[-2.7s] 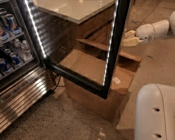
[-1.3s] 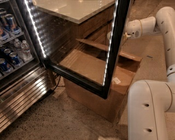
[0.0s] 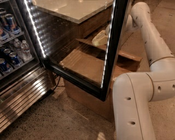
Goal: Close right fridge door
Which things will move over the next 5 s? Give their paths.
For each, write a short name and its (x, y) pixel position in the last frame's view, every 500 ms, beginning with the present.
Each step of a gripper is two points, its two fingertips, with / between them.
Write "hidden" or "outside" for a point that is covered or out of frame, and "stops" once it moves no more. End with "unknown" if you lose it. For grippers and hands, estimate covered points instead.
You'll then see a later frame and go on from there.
steel-framed glass fridge door: (80, 40) (79, 41) (77, 41) (77, 41) (77, 42) (75, 43) (73, 44) (72, 45) (72, 45) (71, 45) (69, 46)
robot gripper: (92, 42)/(94, 45) (90, 43)/(92, 47) (88, 46)/(90, 49) (87, 45)/(89, 49) (84, 46)/(86, 49) (80, 47)/(83, 50) (76, 47)/(78, 51) (72, 48)/(75, 51) (72, 49)/(74, 52) (71, 49)/(73, 53) (69, 51)/(72, 54)

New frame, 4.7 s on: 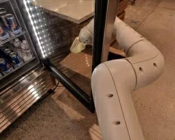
steel-framed glass fridge door: (71, 45) (68, 47) (66, 48) (65, 49) (61, 51) (58, 53) (56, 54) (54, 55) (52, 56) (49, 57) (45, 58)
robot gripper: (70, 49)/(73, 53) (69, 52)/(72, 55) (67, 53)/(70, 56) (65, 53)/(67, 57) (60, 54)/(63, 57) (60, 55)/(62, 58) (57, 56)/(59, 59) (56, 58)/(59, 61) (56, 60)/(58, 63) (55, 62)/(57, 65) (53, 65)/(55, 68)

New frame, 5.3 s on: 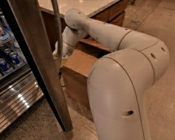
steel-framed glass fridge door: (43, 59) (40, 60) (40, 60) (37, 61) (35, 61) (32, 62) (29, 63) (27, 60) (28, 51) (29, 47) (30, 51)
robot gripper: (52, 66)/(54, 69) (54, 69)/(56, 72) (53, 69)/(56, 72) (52, 69)/(54, 71) (50, 68)/(52, 71) (48, 69)/(50, 71) (43, 70)/(45, 72) (40, 71)/(42, 73) (39, 72)/(41, 74) stops

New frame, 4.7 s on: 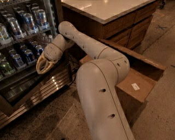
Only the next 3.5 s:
steel-framed glass fridge door: (29, 46) (30, 54) (30, 56) (29, 55) (28, 54) (28, 53) (38, 46) (66, 39)
robot gripper: (37, 72)/(39, 74) (38, 72)/(40, 74) (37, 72)/(39, 74) (34, 72)/(37, 74) (33, 72)/(35, 74) (30, 73)/(33, 75) (30, 74)/(33, 75) (29, 74)/(32, 76)

